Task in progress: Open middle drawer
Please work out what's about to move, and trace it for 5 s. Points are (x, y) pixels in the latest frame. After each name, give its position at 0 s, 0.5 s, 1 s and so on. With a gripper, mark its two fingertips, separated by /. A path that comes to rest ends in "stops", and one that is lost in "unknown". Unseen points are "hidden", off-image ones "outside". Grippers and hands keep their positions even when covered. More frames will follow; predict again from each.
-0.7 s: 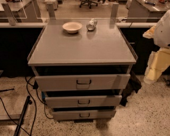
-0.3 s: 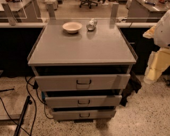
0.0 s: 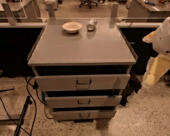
robot gripper: (143, 40)/(146, 86) (136, 53)/(136, 97) (130, 63)/(130, 105) (125, 70)/(127, 111) (120, 78)/(124, 117) (113, 85)/(116, 121) (108, 91)/(110, 124) (105, 95)/(107, 126) (106, 95)/(107, 126) (106, 95)/(107, 125) (104, 95)/(107, 123)

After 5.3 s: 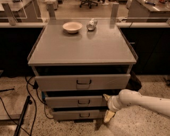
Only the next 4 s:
gray drawer with black handle: (83, 101) (83, 101) (83, 101) (83, 101) (83, 101) (83, 102) (83, 103) (83, 106) (83, 108)
robot gripper: (103, 95)/(106, 122) (101, 93)/(104, 120) (99, 92)/(102, 117) (99, 93)/(102, 117) (100, 93)/(103, 118) (101, 95)/(104, 119) (102, 96)/(106, 121) (103, 100)/(108, 125) (104, 105)/(111, 128)

